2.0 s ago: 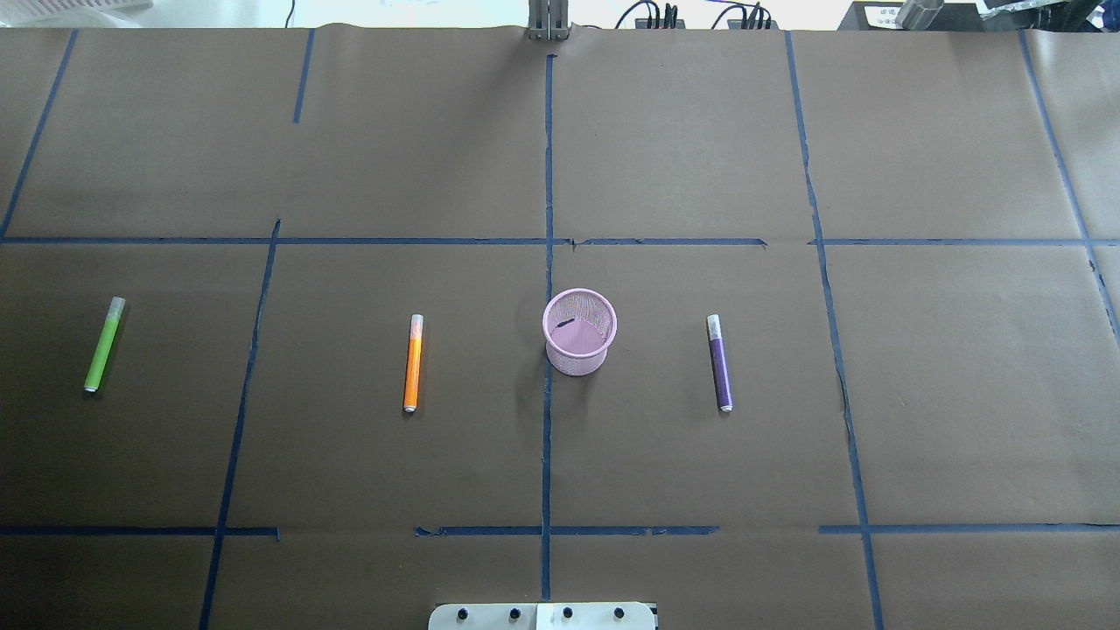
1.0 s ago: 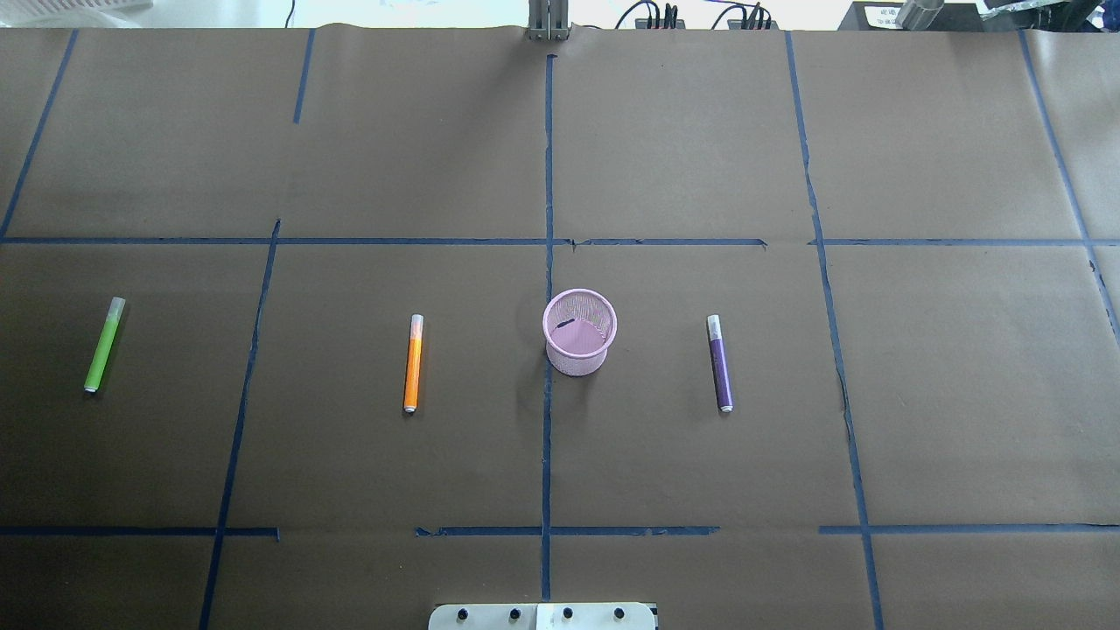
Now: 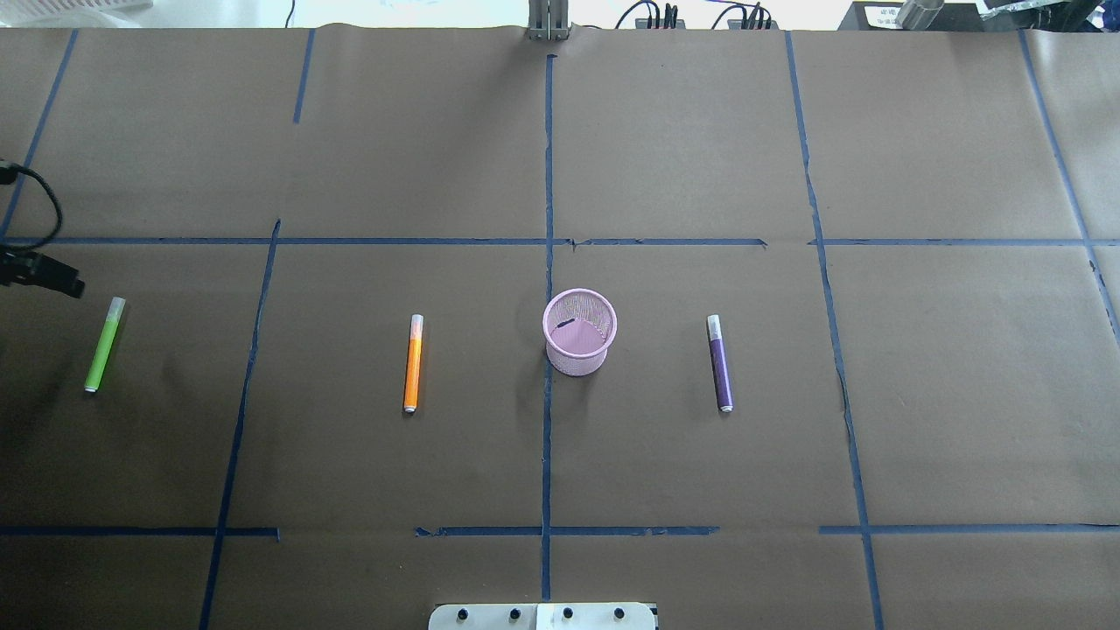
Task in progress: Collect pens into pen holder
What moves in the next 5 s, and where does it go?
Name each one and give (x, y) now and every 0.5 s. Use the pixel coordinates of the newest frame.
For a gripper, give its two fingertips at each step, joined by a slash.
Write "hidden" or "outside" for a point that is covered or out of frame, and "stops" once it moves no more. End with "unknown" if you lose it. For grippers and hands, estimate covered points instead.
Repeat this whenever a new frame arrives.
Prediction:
green pen: (105, 345) (105, 345) (105, 345) (125, 317) (146, 288) (213, 254) (373, 208) (518, 242) (574, 266) hidden hidden
robot's left gripper: (5, 278)/(70, 289) (67, 311)/(126, 320) (85, 324)/(127, 331) (97, 330)/(120, 334) (116, 316)/(127, 318) (207, 212)/(218, 216) (369, 152)/(381, 157) (515, 226)/(528, 231) (572, 245)/(585, 249) (587, 281)/(606, 287) (568, 272)/(640, 296)

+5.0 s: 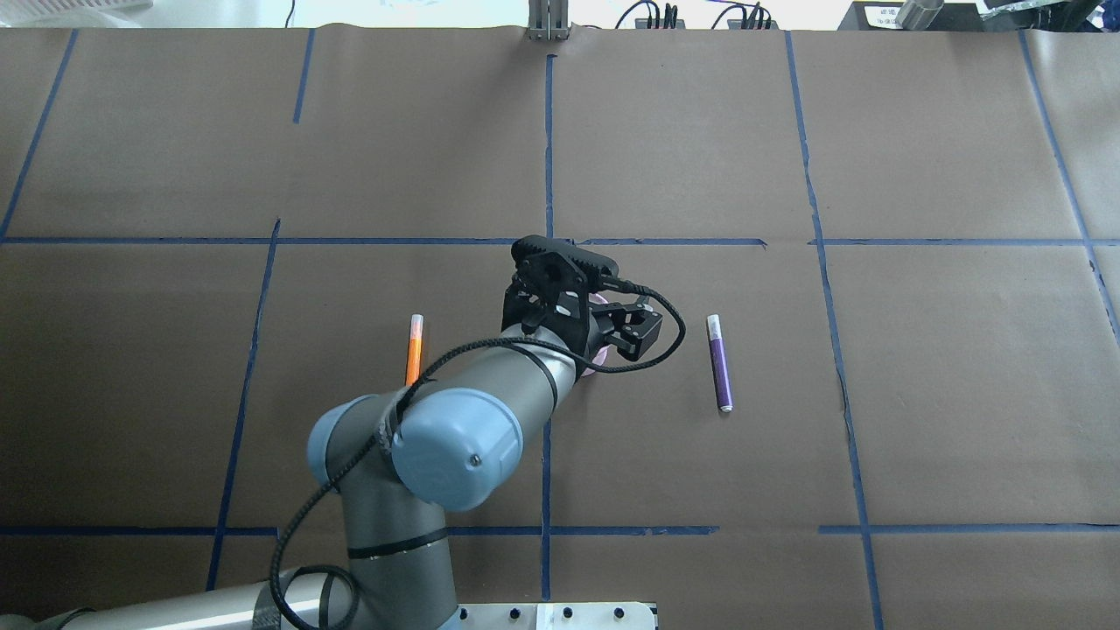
yellow pen: hidden hidden hidden hidden hidden hidden hidden hidden hidden (952, 169) (813, 176)
robot's left gripper: (568, 272)/(640, 296) (479, 264)/(547, 290) (332, 234)/(395, 264) (307, 229)/(369, 261) stops
robot's right gripper: outside outside outside outside outside outside outside outside (1087, 226)/(1096, 220) (942, 154)/(951, 148) (768, 166)/(780, 162)

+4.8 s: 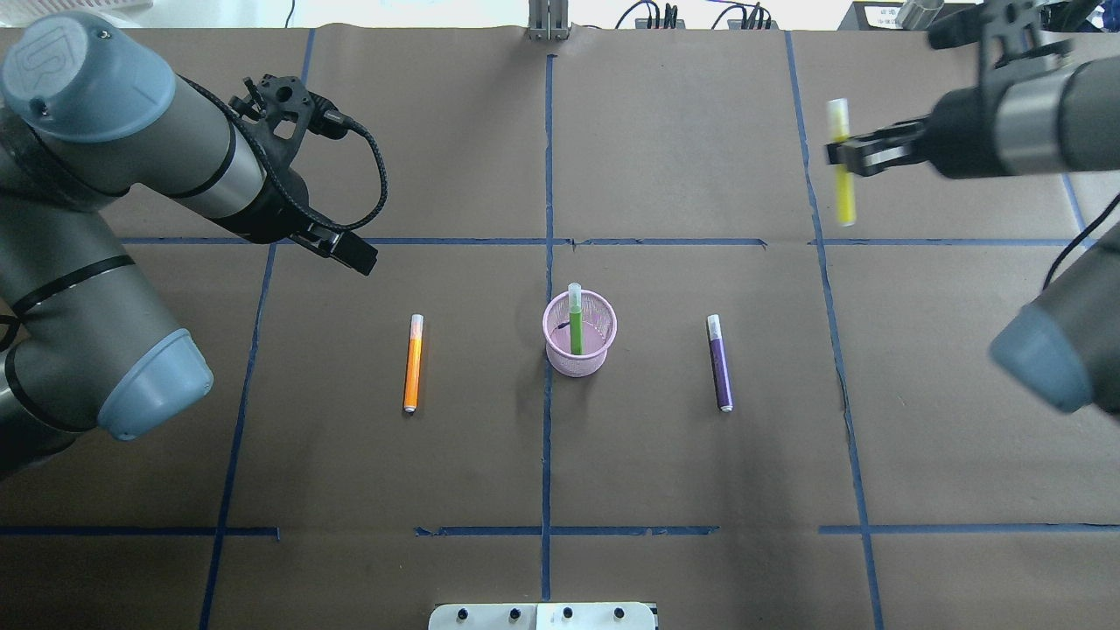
yellow pen: (842, 161) (755, 207) (669, 252) (583, 297) (586, 324) stops
robot's left gripper: (307, 235)/(368, 266) (308, 236)/(370, 267) (310, 237)/(371, 268) (311, 237)/(372, 268) (314, 241)/(376, 270) (338, 285)/(403, 305) (368, 316)/(433, 329) (396, 331)/(446, 337) (399, 337)/(439, 342) (408, 341)/(428, 343) (407, 342)/(427, 344)
robot's right gripper: (827, 154)/(838, 150) (665, 202)/(678, 199) (596, 252)/(609, 249) (579, 278)/(593, 275) (552, 291)/(602, 286) (610, 265)/(683, 265) (712, 226)/(786, 224) (795, 228)/(866, 219) (802, 230)/(873, 222) stops

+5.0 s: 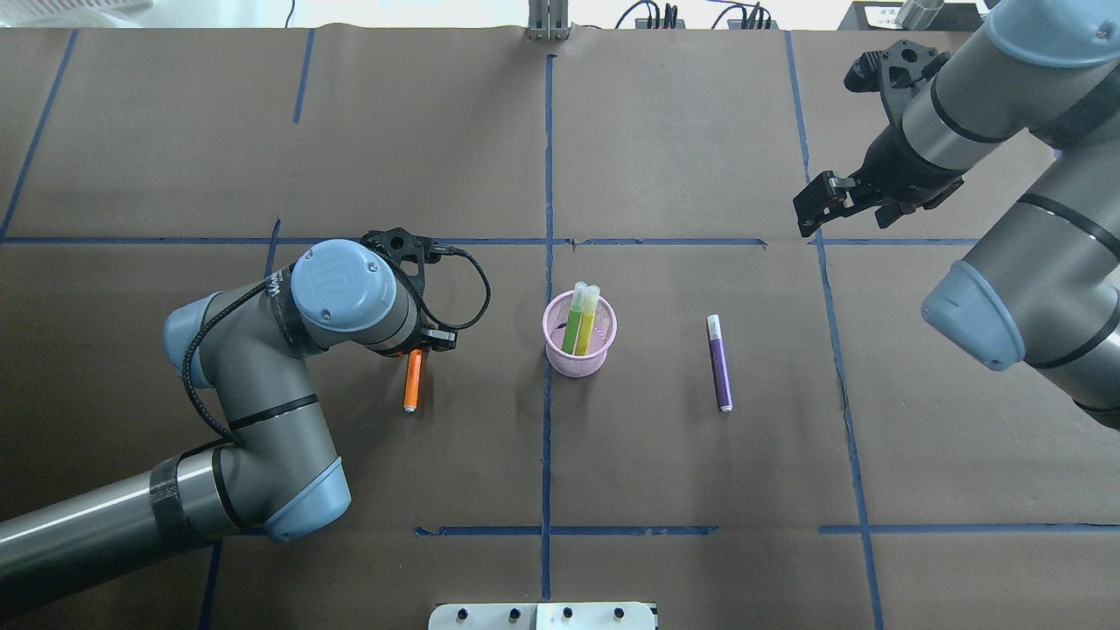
orange pen: (413, 364) (414, 363) (428, 347) (484, 301) (571, 252) (590, 266) (599, 289) (595, 311) (590, 326) stops
robot's left gripper: (407, 342)/(427, 344) (410, 344)/(423, 346) (419, 338)/(431, 339) (481, 270)/(495, 272) (565, 228)/(579, 231) (595, 239)/(607, 243) (600, 263)/(613, 268) (603, 273)/(619, 280) (587, 265)/(642, 290) (552, 251)/(616, 280) (445, 253)/(510, 277)
robot's right gripper: (804, 231)/(875, 223) (804, 231)/(875, 223) (804, 231)/(875, 223) (805, 230)/(876, 222) (805, 230)/(876, 222) (807, 231)/(878, 223) (808, 232)/(879, 224) (808, 232)/(880, 224) (809, 232)/(880, 225) (806, 234)/(878, 228) (757, 268)/(830, 271)

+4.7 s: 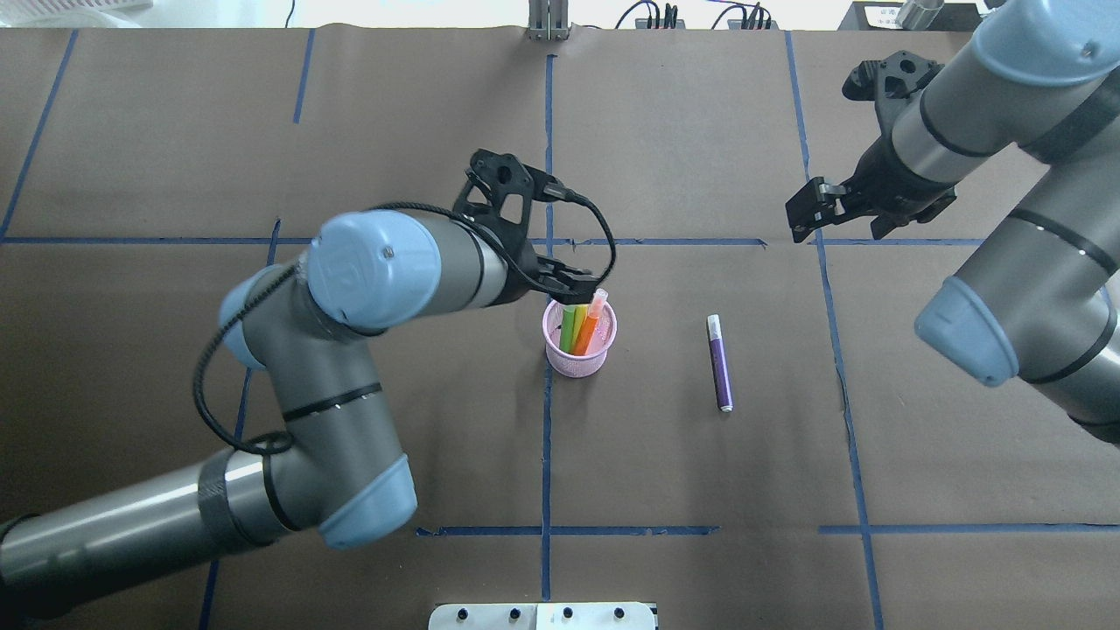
purple pen: (719, 364) (719, 364) (719, 364) (719, 364) (719, 364) (719, 364) (719, 364) (719, 364) (707, 315) (703, 224) (661, 229)
robot's left gripper: (522, 250)/(586, 277) (409, 258)/(474, 278) (345, 264)/(411, 279) (341, 267)/(407, 281) (341, 268)/(407, 282) (341, 267)/(407, 282) (341, 268)/(407, 282) (342, 268)/(408, 282) (341, 269)/(406, 283) (326, 274)/(390, 289) (312, 278)/(375, 296)
robot's right gripper: (796, 238)/(869, 235) (735, 289)/(806, 294) (706, 336)/(764, 339) (705, 359)/(755, 360) (706, 369)/(749, 369) (709, 375)/(740, 375) (711, 380)/(735, 380) (715, 382)/(727, 382) (700, 335)/(713, 335) (690, 248)/(704, 250) (645, 239)/(659, 244)

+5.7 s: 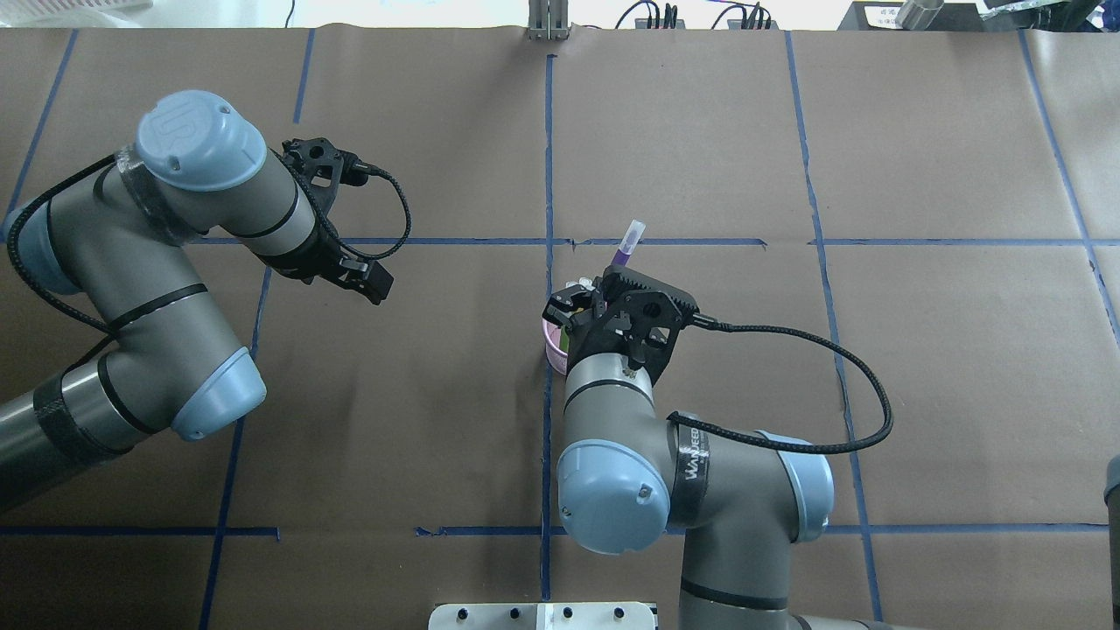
purple pen: (611, 277) (597, 287) (586, 326) stops
robot's left gripper: (315, 279)/(377, 298) (316, 280)/(378, 298) (317, 280)/(379, 299) (317, 280)/(379, 299) (316, 279)/(379, 297) (282, 249)/(348, 262) (156, 174)/(225, 191) outside/(45, 162) outside outside outside
robot's right gripper: (599, 285)/(612, 290) (586, 294)/(599, 299) (570, 294)/(603, 306) (550, 289)/(621, 311) (593, 280)/(667, 292) (701, 258)/(775, 254) (885, 222)/(952, 201) outside outside outside outside

